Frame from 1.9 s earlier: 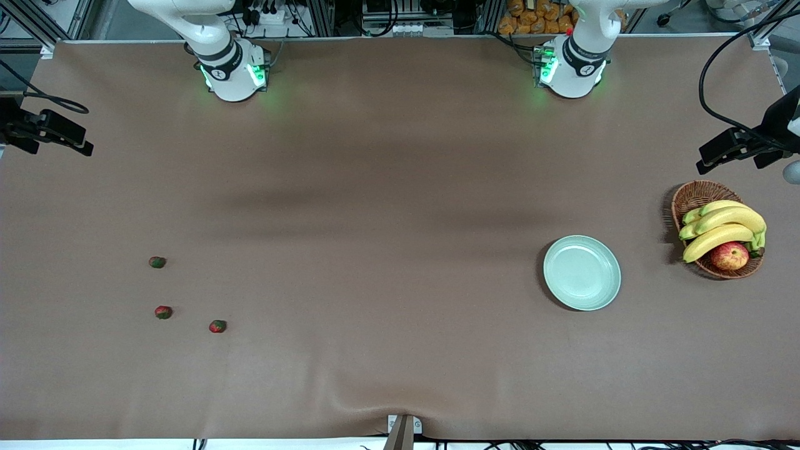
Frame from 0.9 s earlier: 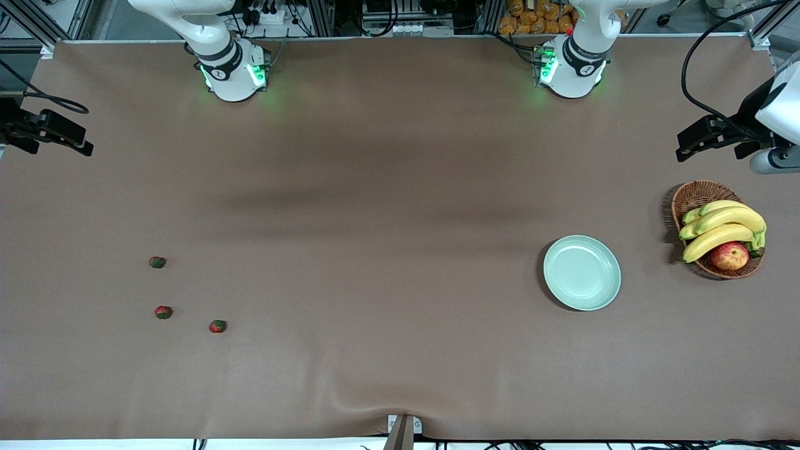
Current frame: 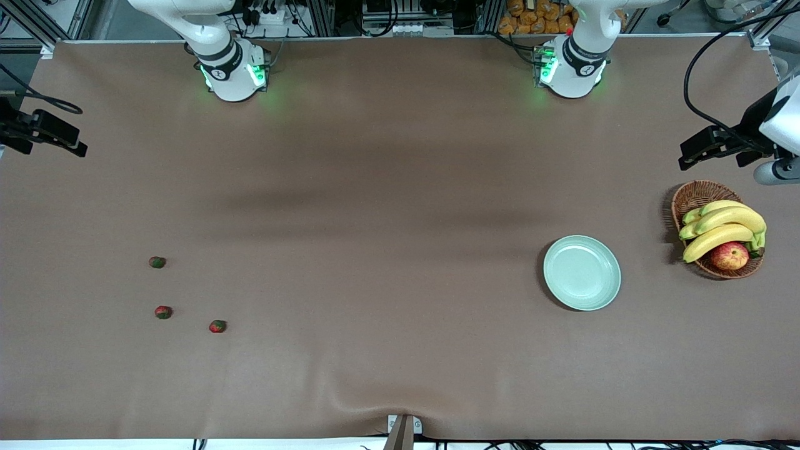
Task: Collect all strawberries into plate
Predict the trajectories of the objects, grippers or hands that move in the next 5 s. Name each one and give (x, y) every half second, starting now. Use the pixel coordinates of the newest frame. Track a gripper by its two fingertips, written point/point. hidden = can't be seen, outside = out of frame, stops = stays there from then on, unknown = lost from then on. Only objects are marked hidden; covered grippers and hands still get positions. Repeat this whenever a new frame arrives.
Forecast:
robot's left gripper: (682, 166)/(735, 162) (682, 168)/(735, 164) (681, 176)/(733, 172) (684, 176)/(736, 172) (683, 176)/(735, 172) (685, 176)/(737, 171) (689, 177)/(741, 171) (685, 177)/(737, 172) (683, 178)/(734, 173) (678, 184)/(728, 180) (659, 213)/(705, 209)
robot's right gripper: (35, 150)/(85, 153) (48, 182)/(92, 188) (80, 234)/(118, 238) (116, 256)/(151, 253) (136, 265)/(168, 255) (138, 266)/(169, 253) (148, 264)/(166, 256) (149, 267)/(159, 262) (154, 270)/(165, 262) (230, 276)/(240, 267) (320, 266)/(330, 260)

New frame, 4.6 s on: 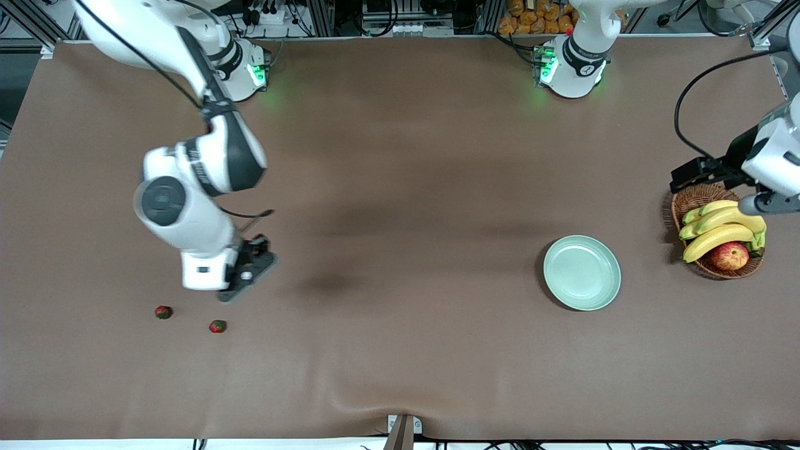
robot's left gripper: (674, 189)/(723, 184) (652, 221)/(697, 217) (625, 240)/(667, 237) (570, 251)/(609, 246) (524, 261)/(559, 248) (485, 267)/(514, 249) (453, 270)/(479, 248) (436, 256)/(458, 234) (435, 238)/(453, 220) (439, 235)/(450, 224) (447, 248)/(453, 240)
robot's right gripper: (246, 277)/(257, 268) (337, 264)/(347, 258) (408, 244)/(418, 239) (435, 233)/(445, 229) (436, 232)/(447, 228) (424, 238)/(456, 229) (331, 283)/(369, 280) (242, 314)/(280, 313) (182, 329)/(220, 327) (196, 330)/(229, 332) (191, 328)/(223, 330)

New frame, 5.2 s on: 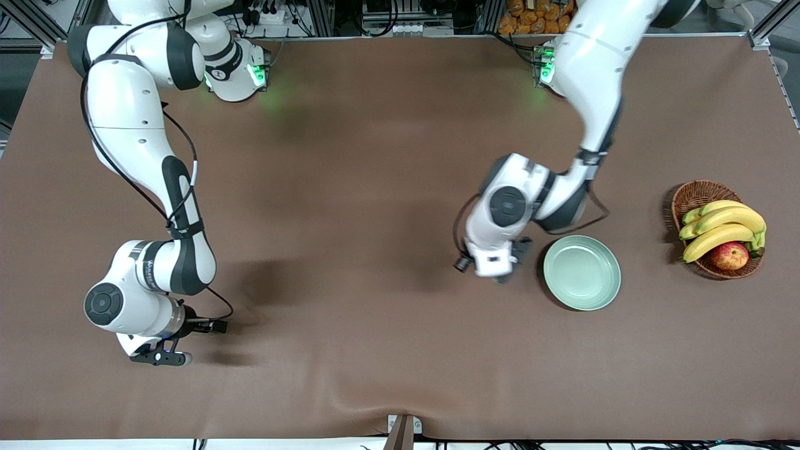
dark strawberry with green top: hidden (559, 270) hidden (599, 294) (599, 294) (599, 294) hidden hidden hidden (599, 294) (599, 294)
red strawberry with green top: (218, 326) (218, 326) (218, 326) (218, 326) (238, 325) (269, 324) hidden hidden hidden (424, 261) hidden
robot's left gripper: (466, 262)/(472, 253) (559, 276)/(566, 268) (581, 280)/(595, 266) (578, 288)/(602, 265) (570, 288)/(595, 264) (550, 290)/(571, 263) (538, 288)/(556, 259) (526, 287)/(544, 258) (521, 287)/(539, 259) (484, 284)/(503, 258) (426, 273)/(450, 253)
robot's right gripper: (190, 326)/(222, 329) (196, 324)/(227, 328) (200, 323)/(230, 327) (209, 326)/(222, 327) (219, 332)/(232, 331) (295, 317)/(308, 313) (383, 288)/(396, 281) (415, 270)/(426, 263) (414, 270)/(438, 255) (365, 288)/(399, 272) (261, 314)/(300, 307)

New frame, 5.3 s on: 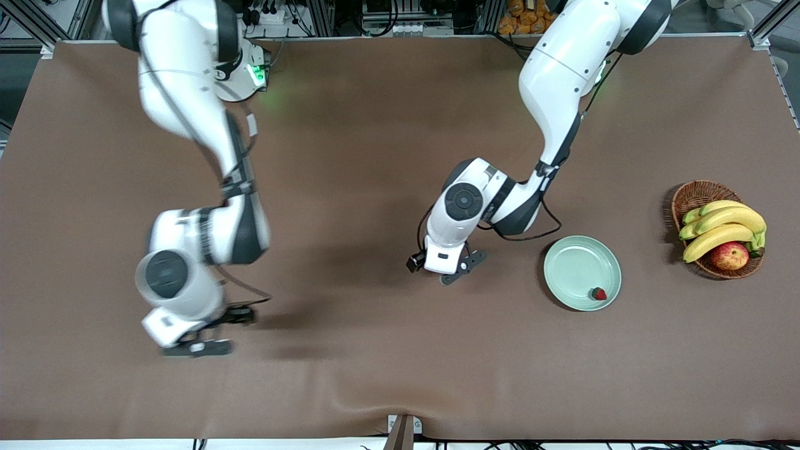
red strawberry with green top: hidden hidden hidden hidden hidden (584, 275) hidden (578, 297) stops
robot's left gripper: (417, 268)/(442, 250) (416, 268)/(436, 256) (420, 269)/(430, 263) (458, 290)/(468, 282) (555, 286)/(565, 278) (575, 285)/(595, 269) (574, 289)/(601, 269) (566, 286)/(595, 266) (567, 283)/(596, 263) (567, 279)/(596, 258) (564, 278)/(593, 257)
robot's right gripper: (205, 322)/(245, 321) (129, 321)/(167, 325) (133, 316)/(169, 317) (147, 310)/(181, 309) (146, 310)/(178, 309) (146, 311)/(178, 311) (161, 309)/(172, 309) (170, 318)/(181, 317) (257, 321)/(269, 316) (360, 290)/(371, 284) (417, 267)/(427, 262)

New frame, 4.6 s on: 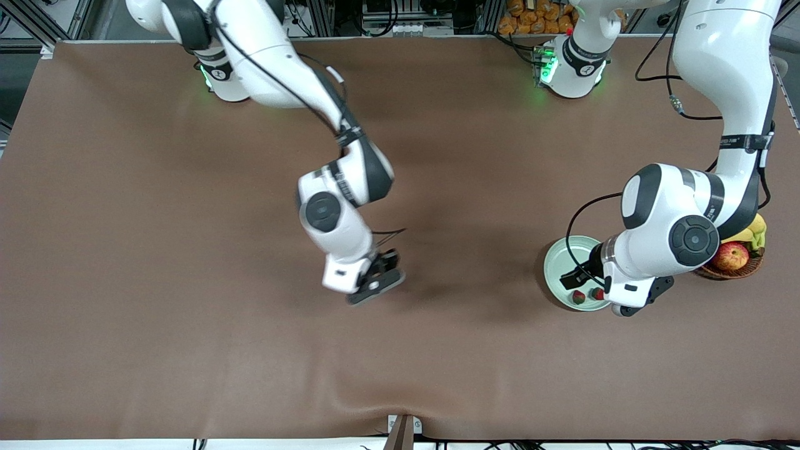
red strawberry with green top: hidden hidden hidden hidden (431, 262) hidden hidden hidden hidden (514, 276) (525, 278)
robot's left gripper: (566, 279)/(595, 258) (563, 277)/(593, 256) (546, 276)/(574, 254) (503, 277)/(526, 253) (446, 273)/(465, 249) (426, 265)/(441, 247) (427, 266)/(439, 252) (427, 266)/(434, 258) (427, 267)/(433, 260) (465, 285)/(472, 276) (550, 275)/(559, 268)
robot's right gripper: (378, 283)/(388, 277) (423, 265)/(432, 259) (423, 268)/(441, 256) (366, 292)/(400, 277) (252, 312)/(293, 305) (117, 280)/(162, 278) (41, 207)/(87, 207) (57, 174)/(102, 176) (55, 165)/(102, 170) (44, 153)/(92, 158) (36, 158)/(85, 164)

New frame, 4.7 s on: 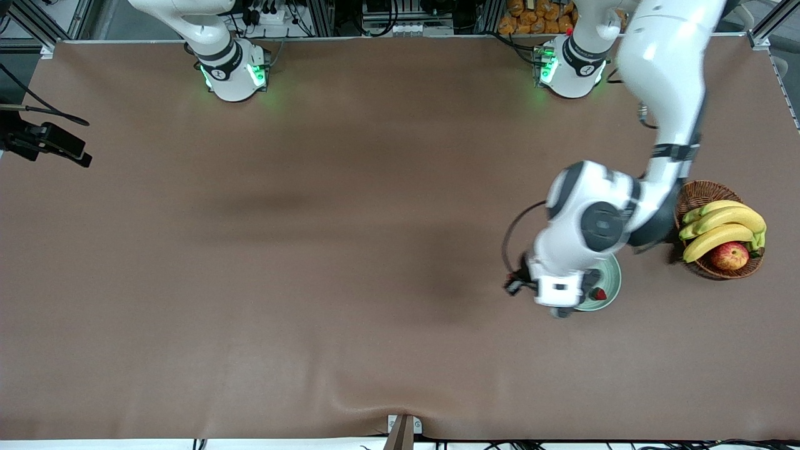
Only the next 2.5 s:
red strawberry with green top: (514, 276) (536, 280) (558, 284) (571, 286) stops
robot's left gripper: (514, 283)/(522, 276) (574, 271)/(583, 264) (576, 278)/(598, 262) (602, 264)/(637, 244) (624, 241)/(664, 221) (660, 203)/(709, 194)

